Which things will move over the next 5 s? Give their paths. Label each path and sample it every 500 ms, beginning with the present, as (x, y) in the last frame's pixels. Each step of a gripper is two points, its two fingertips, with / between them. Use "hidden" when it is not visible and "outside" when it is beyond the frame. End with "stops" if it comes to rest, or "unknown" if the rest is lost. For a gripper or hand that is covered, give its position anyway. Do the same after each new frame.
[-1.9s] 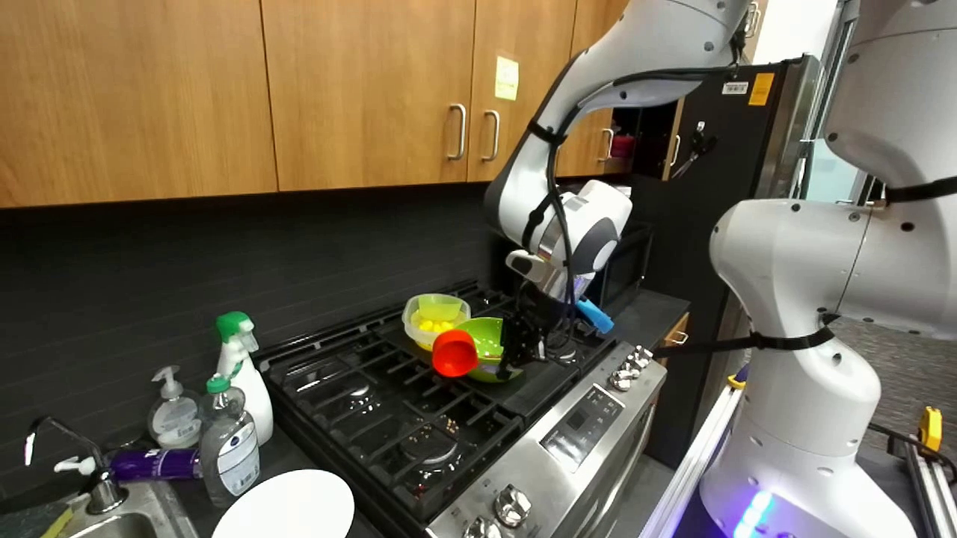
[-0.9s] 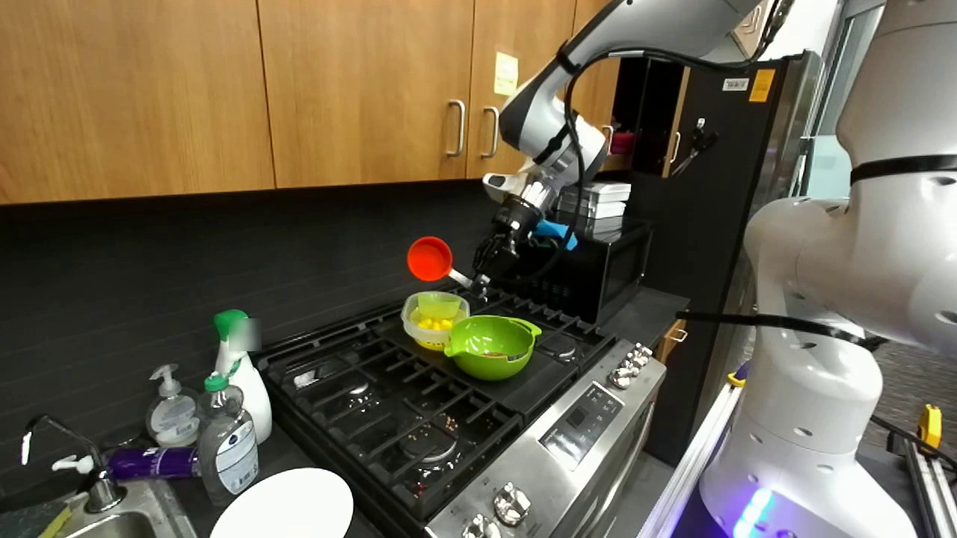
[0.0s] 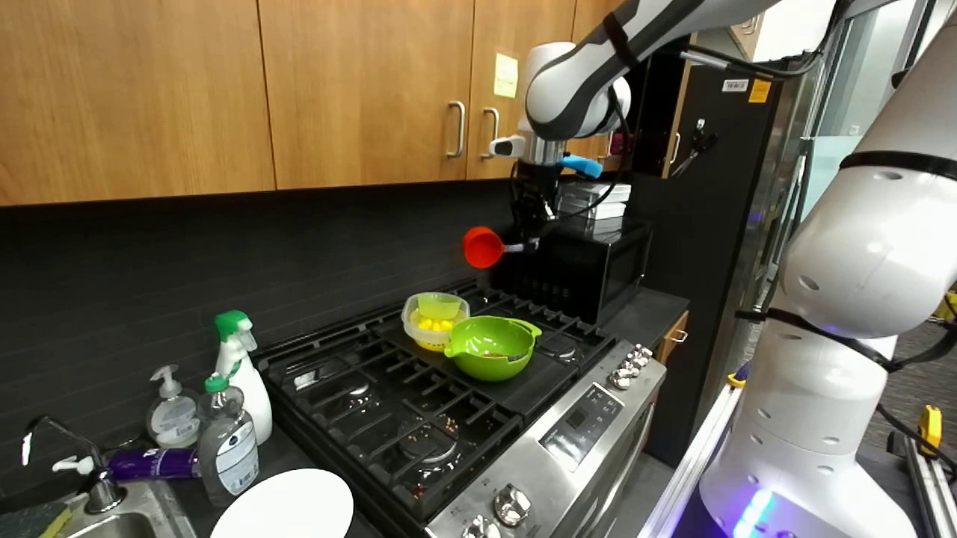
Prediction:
red measuring cup with metal handle: (484, 248) (475, 235) (458, 246) (449, 251) (451, 251) (446, 240) (439, 227) (411, 221) (425, 236) (451, 256) (472, 273)
gripper: (528, 251)/(529, 251) (517, 231)/(518, 233) (494, 237)/(495, 238) (482, 228)/(483, 229) (483, 229)/(485, 231) (477, 200)/(479, 201) (472, 195)/(474, 196) (441, 184)/(443, 185) (452, 210)/(453, 211) (482, 228)/(483, 229) (504, 243)/(505, 244)

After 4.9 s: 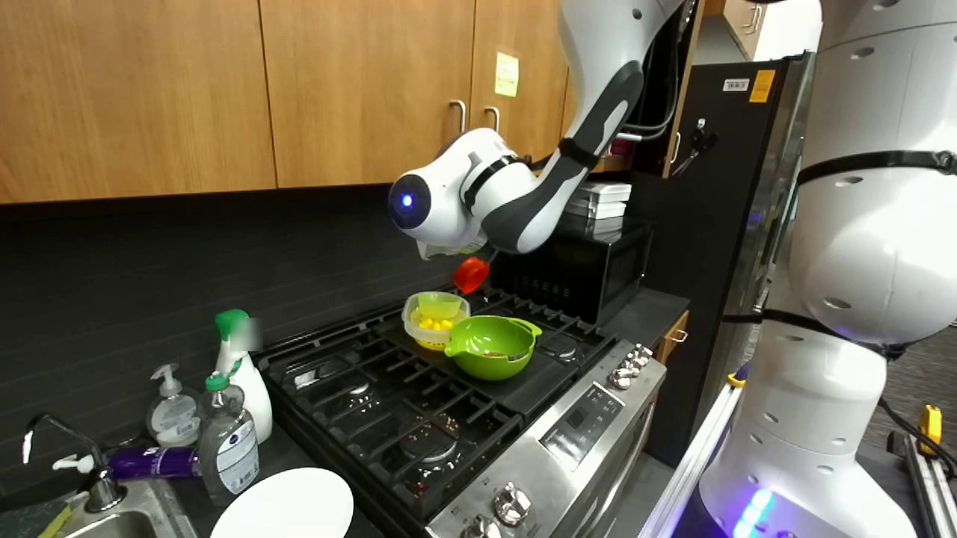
red measuring cup with metal handle: (473, 273) (467, 274) (459, 279) (460, 285) (467, 296) (475, 308) (479, 316) (470, 315) (471, 324) (474, 332) (474, 332)
gripper: (502, 243)/(504, 244) (498, 244)/(500, 245) (488, 249)/(490, 250) (490, 256)/(491, 256) (494, 271)/(496, 271) (508, 286)/(509, 287) (507, 289)/(509, 290) (499, 286)/(501, 287) (502, 298)/(503, 299) (506, 305)/(507, 306) (506, 305)/(507, 306)

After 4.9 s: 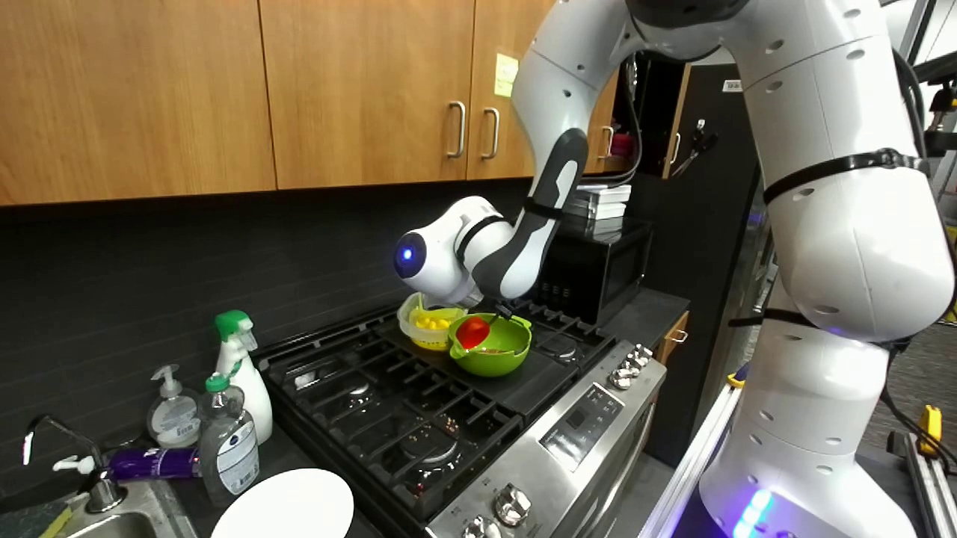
red measuring cup with metal handle: (474, 332) (477, 336) (477, 338) (486, 342) (493, 345) (495, 345) (494, 347) (487, 350) (485, 350) (480, 356) (479, 357)
gripper: (506, 305)/(507, 306) (508, 310)/(509, 311) (508, 312)/(510, 313) (517, 317)/(518, 318) (524, 322)/(525, 323) (526, 323)/(527, 324) (528, 326)/(529, 327) (523, 338)/(524, 339) (523, 342)/(524, 343) (517, 359)/(518, 359) (515, 362)/(517, 362)

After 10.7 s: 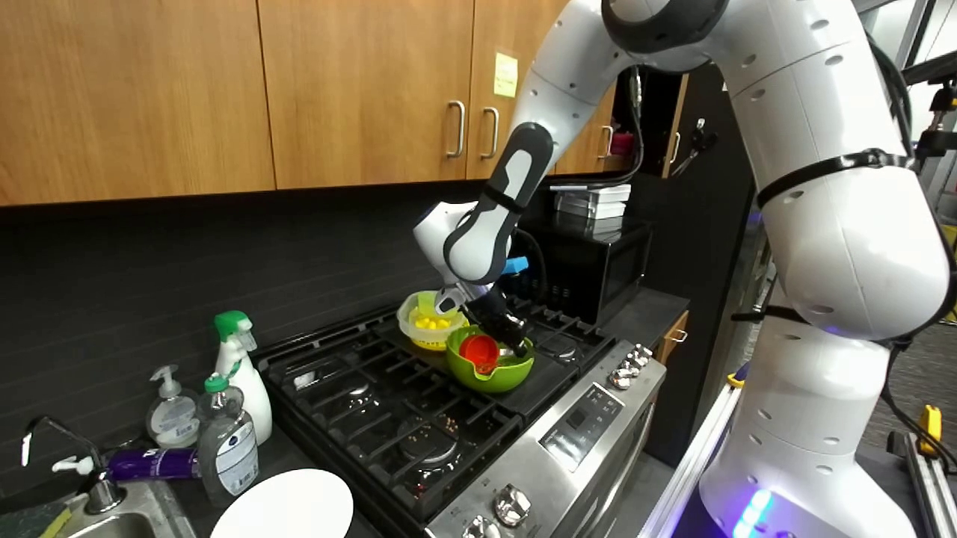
red measuring cup with metal handle: (483, 353) (480, 346) (477, 340) (481, 340) (484, 336) (488, 325) (502, 320) (522, 324) (543, 327) (562, 333) (581, 338)
gripper: (522, 352)/(524, 352) (524, 353)/(525, 353) (516, 341)/(517, 341) (522, 337)/(523, 337) (525, 337)/(526, 338) (529, 321)/(530, 322) (538, 316)/(539, 316) (544, 320)/(545, 320) (586, 325)/(587, 325) (613, 333)/(614, 332) (619, 335)/(621, 333)

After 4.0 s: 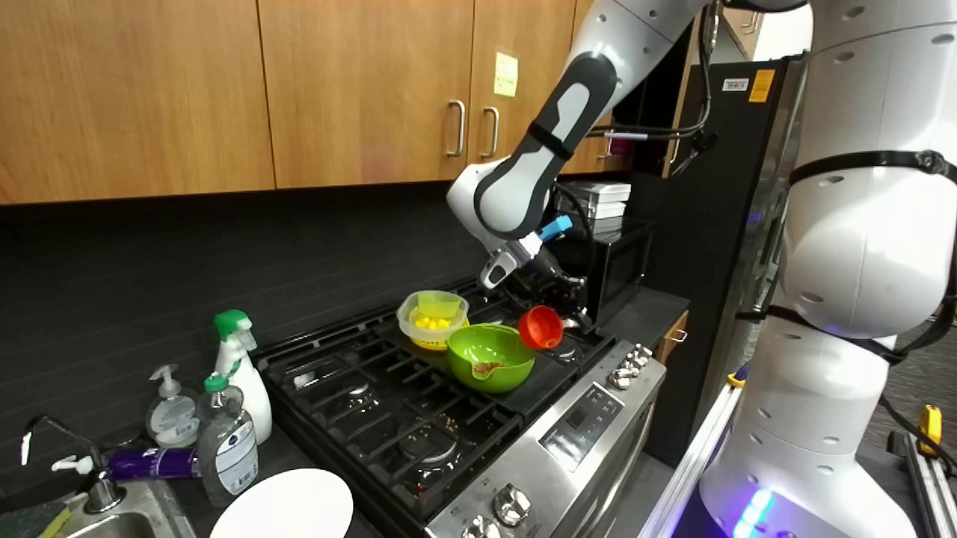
red measuring cup with metal handle: (543, 327) (562, 333) (581, 338) (594, 340) (578, 348) (541, 363) (529, 364) (520, 357) (521, 336) (527, 310) (521, 307)
gripper: (586, 325)/(587, 325) (613, 333)/(614, 332) (619, 335)/(621, 333) (633, 331)/(635, 329) (620, 345)/(622, 343) (584, 374)/(586, 373) (574, 377)/(576, 376) (559, 374)/(561, 373) (563, 348)/(565, 347) (570, 326)/(572, 325) (568, 329)/(570, 328)

